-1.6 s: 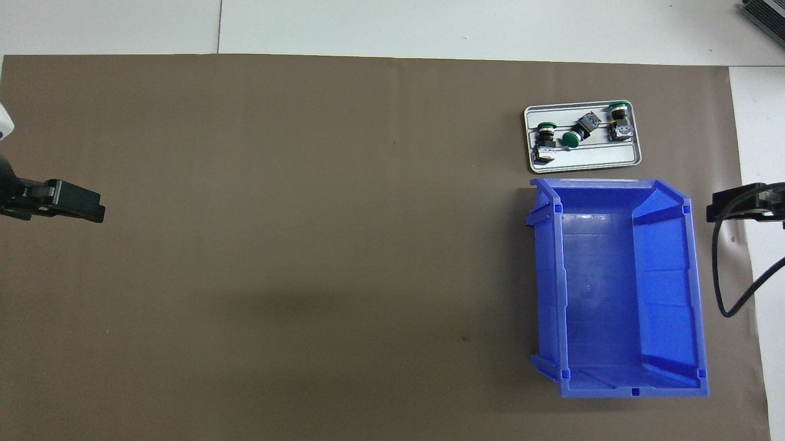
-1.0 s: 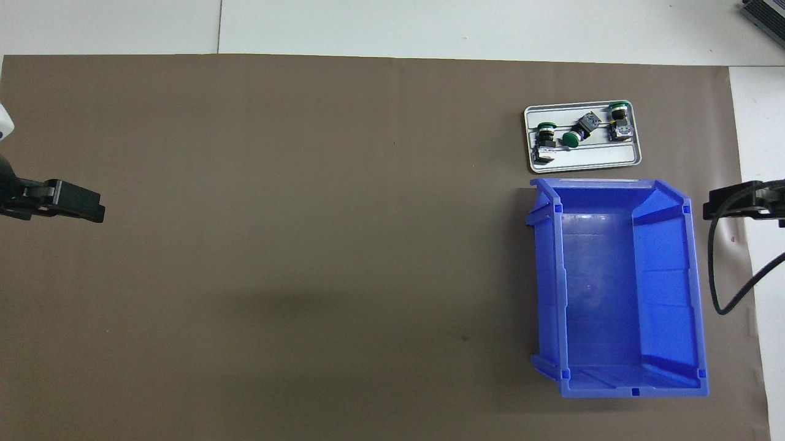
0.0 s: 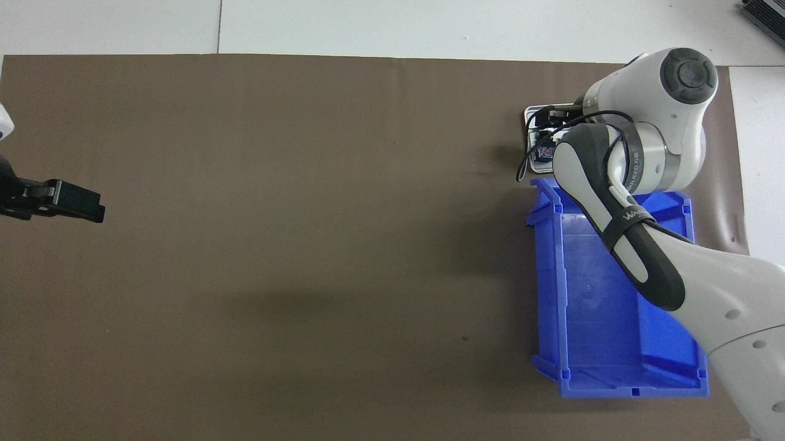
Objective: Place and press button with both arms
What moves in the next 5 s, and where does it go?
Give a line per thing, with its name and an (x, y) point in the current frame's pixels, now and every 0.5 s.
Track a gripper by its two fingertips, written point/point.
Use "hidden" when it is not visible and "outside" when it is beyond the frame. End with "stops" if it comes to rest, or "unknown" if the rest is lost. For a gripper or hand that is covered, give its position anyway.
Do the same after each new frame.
green push button: (546, 142) (546, 142) (546, 142) (545, 141) (540, 132) (534, 123) (529, 115) (524, 106) (484, 122) (412, 161) hidden
robot's right gripper: (583, 127)/(543, 125) (567, 140)/(531, 139) (563, 149)/(532, 148) (558, 148)/(540, 147) (573, 126)/(554, 122) (556, 113)/(539, 98) (540, 117)/(525, 100) (540, 117)/(525, 100) (500, 126)/(486, 108) (401, 151)/(396, 129) (341, 214)/(341, 194)

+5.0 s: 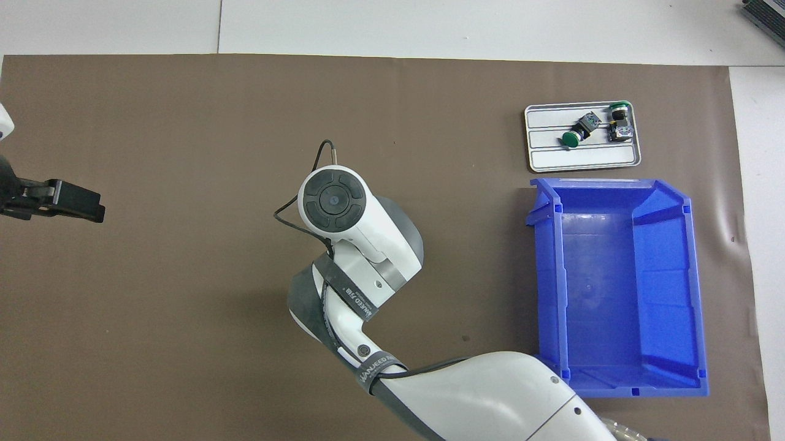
green push button: hidden hidden hidden (326, 229) (326, 229) (326, 229) hidden hidden hidden (310, 185) (321, 191)
robot's left gripper: (95, 213)/(26, 212) (99, 212)/(34, 203) (115, 222)/(69, 184) (156, 227)/(136, 176) (248, 224)/(237, 184) (314, 239)/(307, 202) (341, 237)/(335, 204) (340, 235)/(336, 208) (339, 209)/(337, 191) (313, 189)/(306, 171) (323, 193)/(315, 176)
robot's right gripper: (338, 217)/(339, 197) (318, 229)/(319, 209) (319, 240)/(320, 221) (331, 230)/(320, 185) (466, 155)/(431, 114) (629, 121)/(574, 92) (748, 173)/(678, 156) (762, 192)/(691, 185) (770, 202)/(697, 197) (762, 214)/(689, 210) (755, 220)/(681, 217)

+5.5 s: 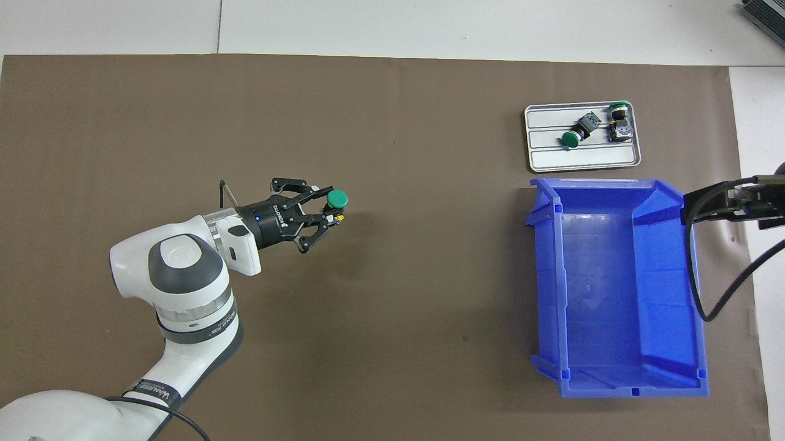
green push button: (335, 205) (341, 230) (330, 243) (323, 249) stops
robot's left gripper: (337, 205)/(328, 188) (344, 229)/(335, 212) (333, 244)/(324, 227) (331, 257)/(310, 222) (337, 266)/(318, 234) (316, 253)/(301, 224) (265, 231)/(260, 218) (250, 214)/(250, 213) (223, 201)/(222, 200) (261, 220)/(261, 220) (305, 239)/(304, 239)

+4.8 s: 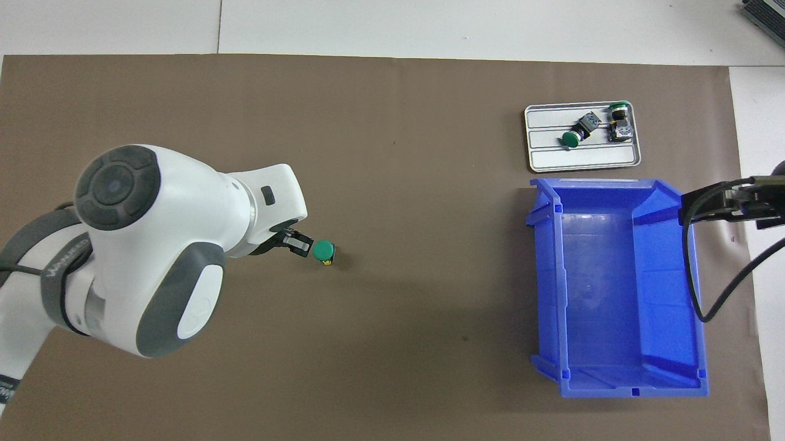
robot's left gripper: (292, 235)/(291, 235) (314, 240)/(313, 239) (323, 243)/(323, 243) (307, 239)/(304, 237) (253, 227)/(211, 217) (163, 205)/(108, 197) (99, 195)/(33, 187) (86, 208)/(17, 200) (78, 207)/(9, 201) (68, 201)/outside (64, 202)/outside
robot's right gripper: (758, 220)/(684, 217) (758, 220)/(684, 217) (758, 220)/(684, 217) (758, 220)/(684, 217) (755, 210)/(682, 207) (700, 191)/(630, 189) (457, 209)/(401, 194) (360, 245)/(314, 232) (350, 245)/(307, 235) (354, 256)/(313, 248) (343, 254)/(320, 249)

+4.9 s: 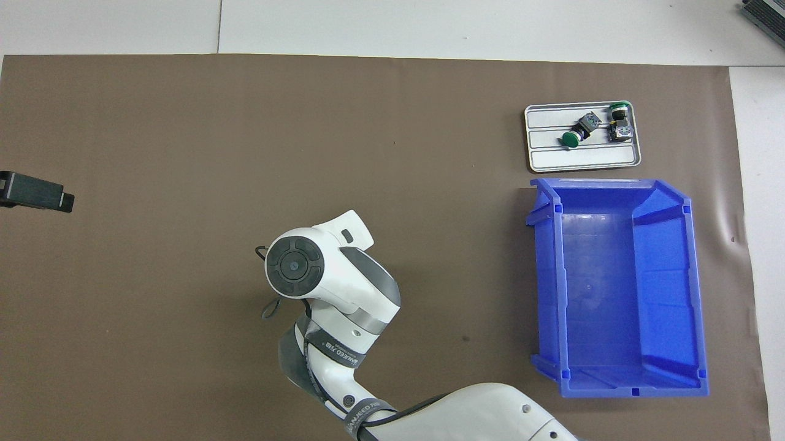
green push button: hidden hidden hidden (486, 175) (574, 203) (613, 227) (598, 235) stops
robot's right gripper: (349, 255)/(318, 248) (336, 250)/(320, 247) (383, 207)/(365, 204) (586, 168)/(565, 166) (628, 218)/(611, 217) (605, 239)/(588, 238) (622, 228)/(580, 226) (654, 184)/(603, 179) (762, 181)/(694, 171) outside/(719, 184) outside/(717, 198)

